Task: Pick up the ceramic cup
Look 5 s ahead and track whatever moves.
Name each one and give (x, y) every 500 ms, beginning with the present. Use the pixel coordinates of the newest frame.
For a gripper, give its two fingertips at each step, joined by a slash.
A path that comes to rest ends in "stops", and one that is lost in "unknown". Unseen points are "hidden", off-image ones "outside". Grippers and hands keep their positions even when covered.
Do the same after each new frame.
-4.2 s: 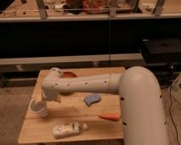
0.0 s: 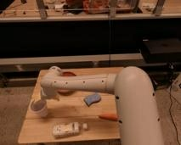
white ceramic cup: (39, 108) (40, 107) (41, 105) (42, 104) (42, 102) (42, 101) (42, 100) (42, 99) (43, 98) stops
robot's right gripper: (55, 102)/(36, 106) (50, 105)/(43, 107) (48, 105)/(46, 106) (47, 104)/(46, 104) (48, 102)/(47, 102) (49, 101)/(48, 101) (49, 100)/(48, 100) (49, 99)/(48, 99) (49, 98)/(48, 98) stops

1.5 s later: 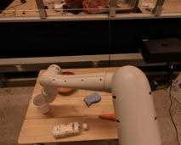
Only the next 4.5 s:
white ceramic cup: (42, 104) (42, 102) (42, 101) (42, 100) (42, 99) (43, 98) (43, 98) stops
robot's right gripper: (47, 104)/(46, 104) (48, 102)/(47, 102) (49, 101)/(48, 101) (49, 100)/(48, 100) (49, 99)/(48, 99) (49, 98)/(48, 98) (49, 98)/(48, 98) (50, 97)/(48, 97) stops

